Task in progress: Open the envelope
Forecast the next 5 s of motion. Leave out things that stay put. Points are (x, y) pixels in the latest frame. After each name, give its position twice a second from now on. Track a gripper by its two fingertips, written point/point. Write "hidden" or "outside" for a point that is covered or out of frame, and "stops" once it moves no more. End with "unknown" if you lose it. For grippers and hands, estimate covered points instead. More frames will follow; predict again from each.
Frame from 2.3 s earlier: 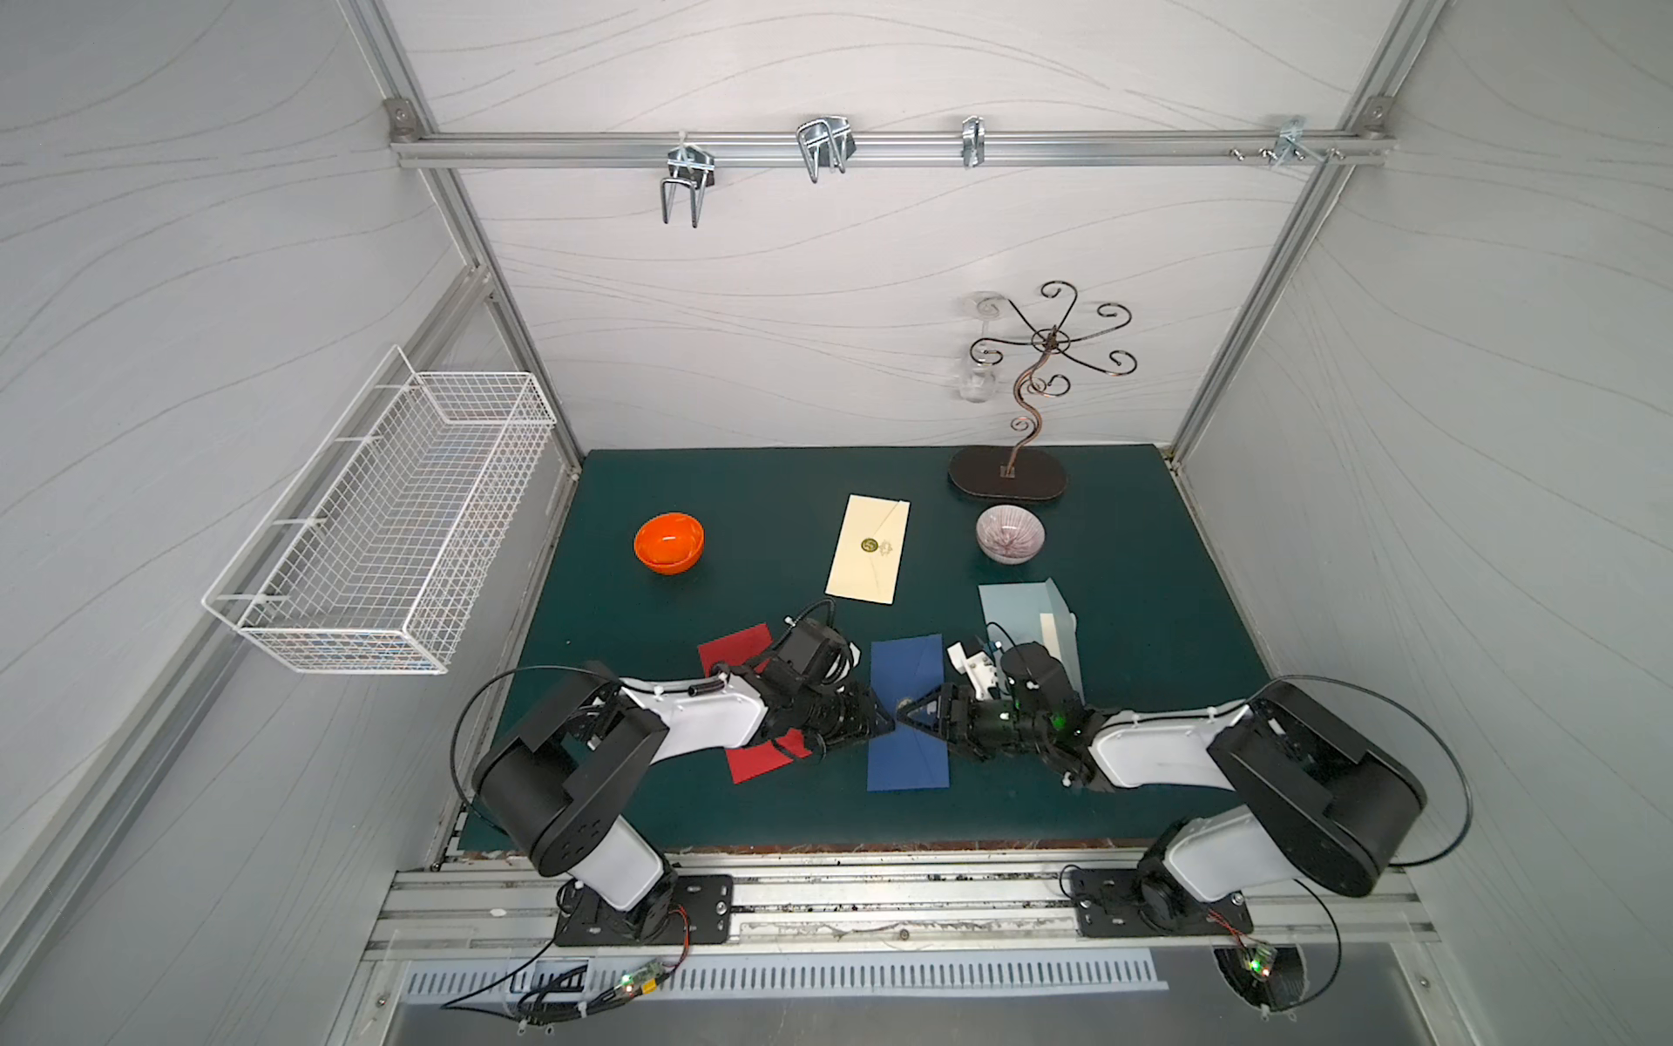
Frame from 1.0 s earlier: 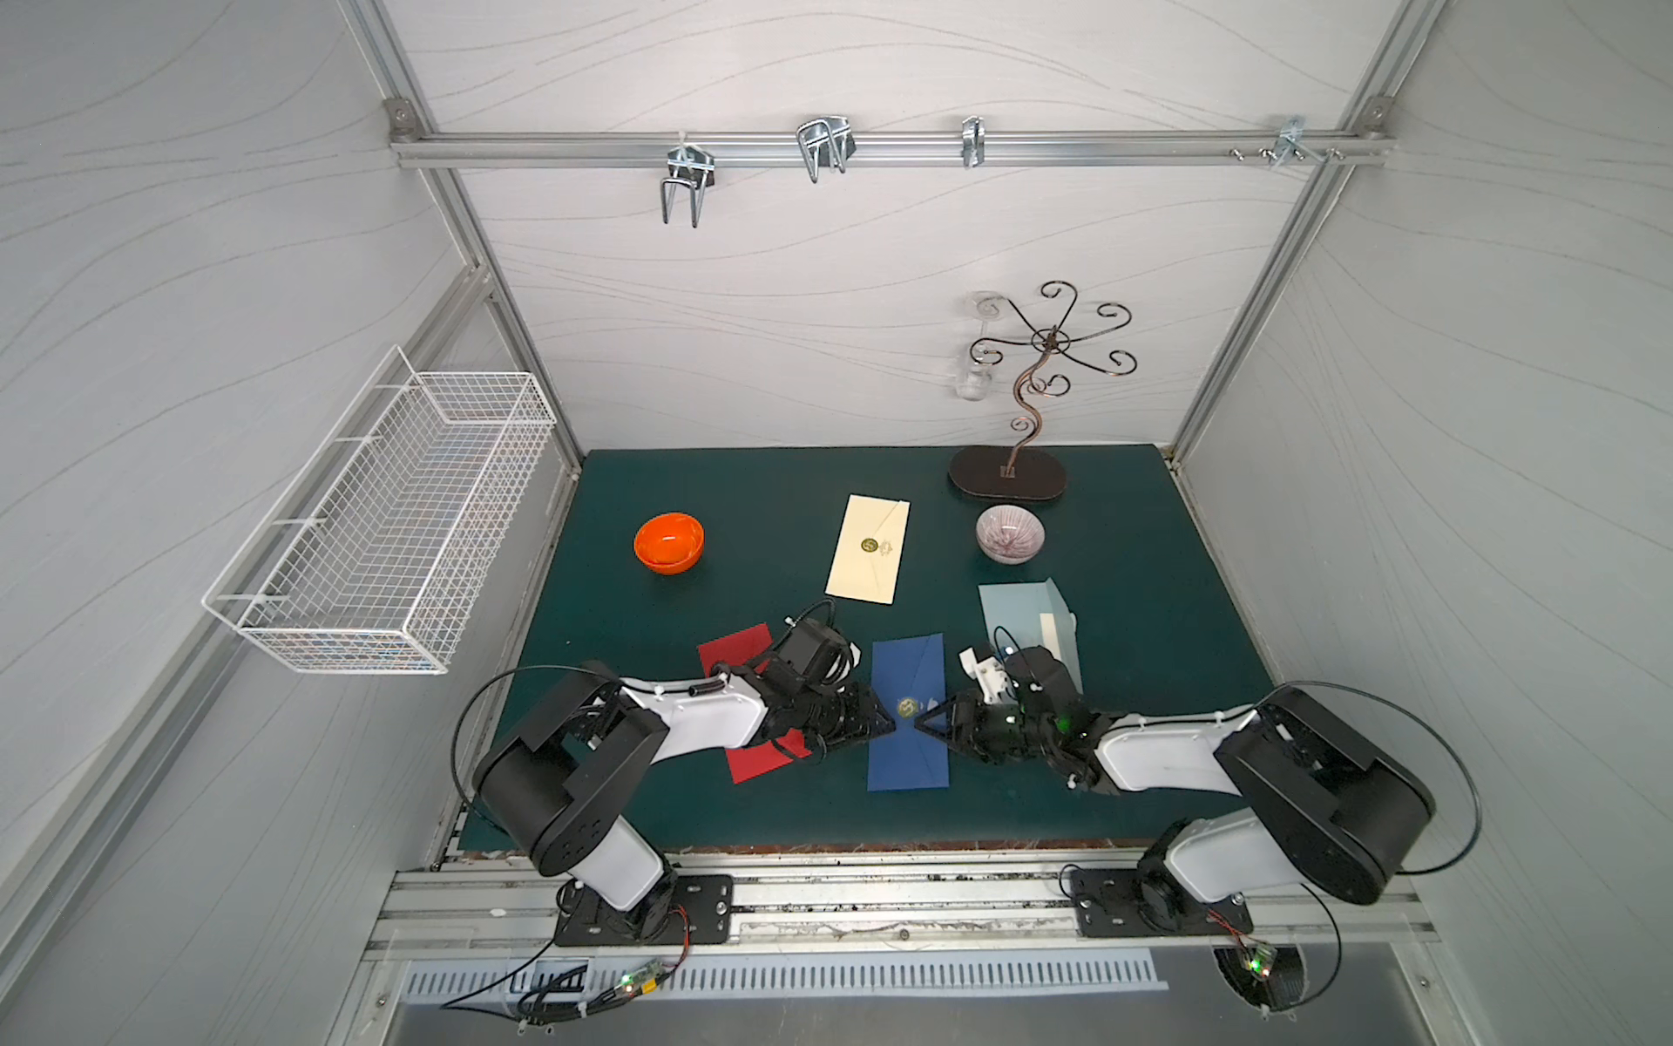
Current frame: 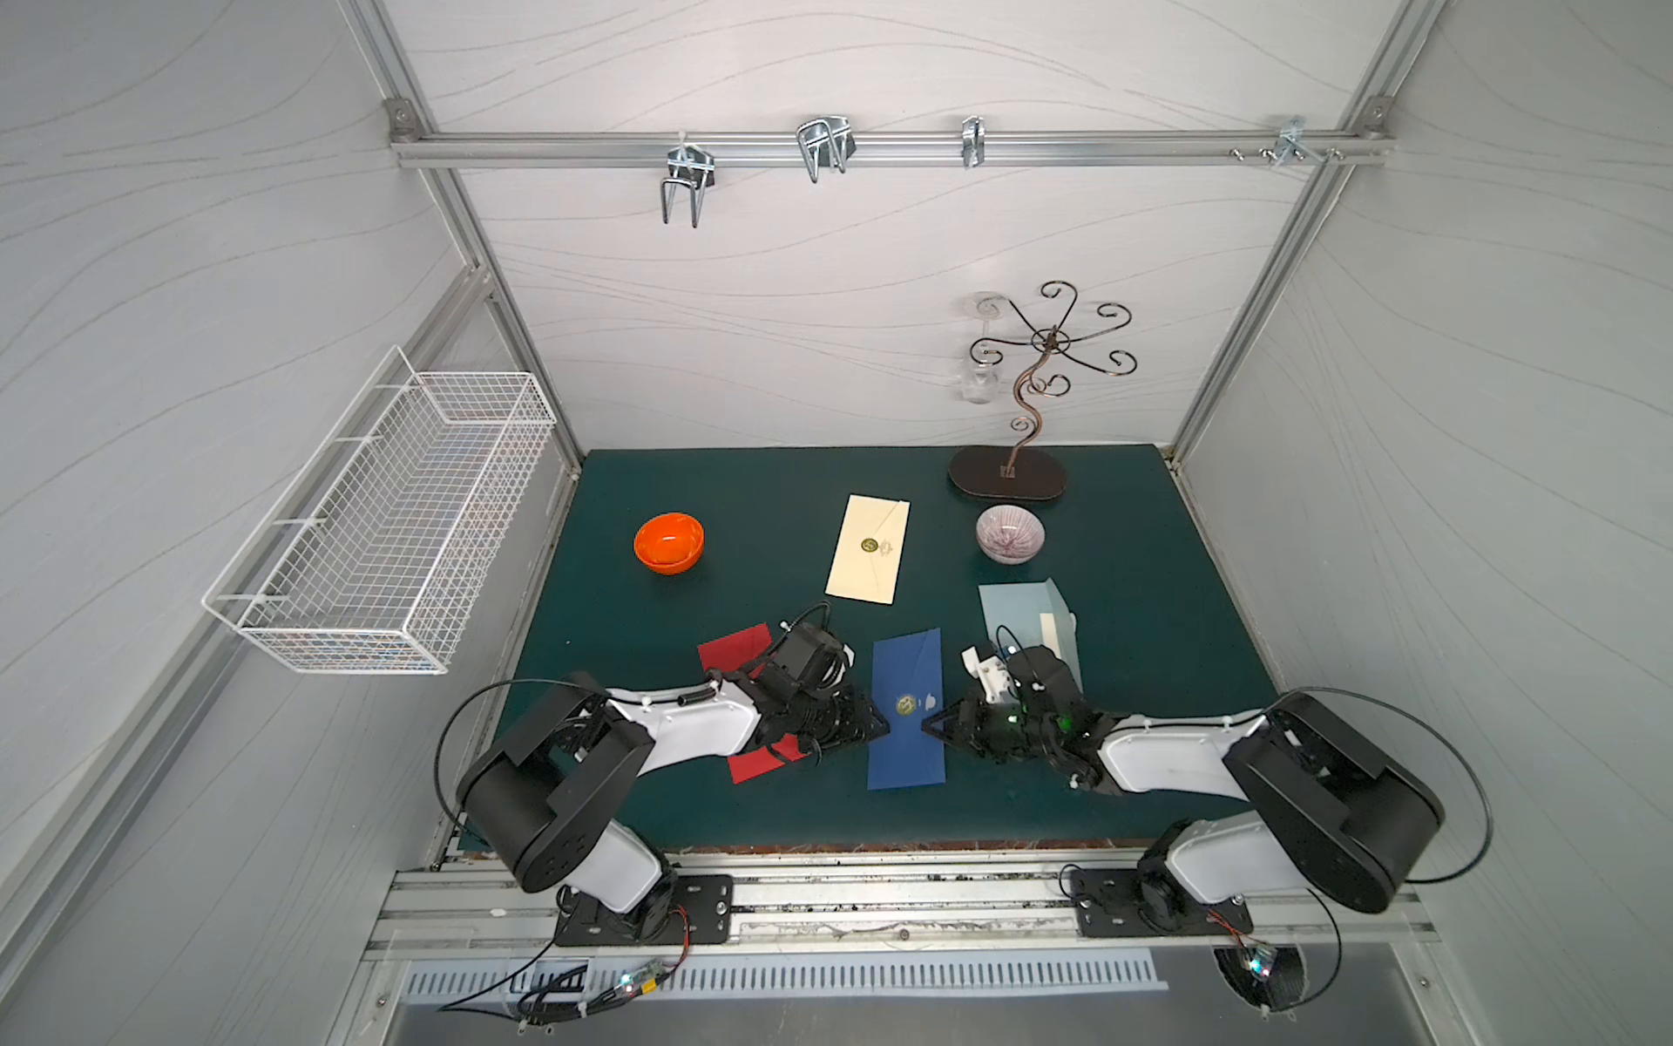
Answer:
dark blue envelope: (907, 709) (929, 677) (940, 648) (928, 646) (912, 646) (907, 646) (905, 651) (892, 661) (877, 679) (874, 694) (880, 699)
robot's left gripper: (865, 737)/(889, 729) (853, 698)/(879, 691) (852, 649)/(881, 649) (867, 621)/(889, 623) (878, 612)/(894, 612) (880, 598)/(890, 599) (882, 601)/(885, 601) (874, 614)/(874, 614) (855, 622)/(855, 622) (859, 656)/(860, 656) (873, 664)/(873, 665)
robot's right gripper: (924, 727)/(924, 727) (945, 698)/(946, 698) (967, 672)/(968, 672) (951, 678)/(951, 677) (938, 677)/(938, 677) (935, 678)/(935, 678) (932, 677)/(932, 676) (941, 672)/(951, 666) (971, 644)/(1012, 650) (989, 652)/(1028, 679) (948, 661)/(992, 679)

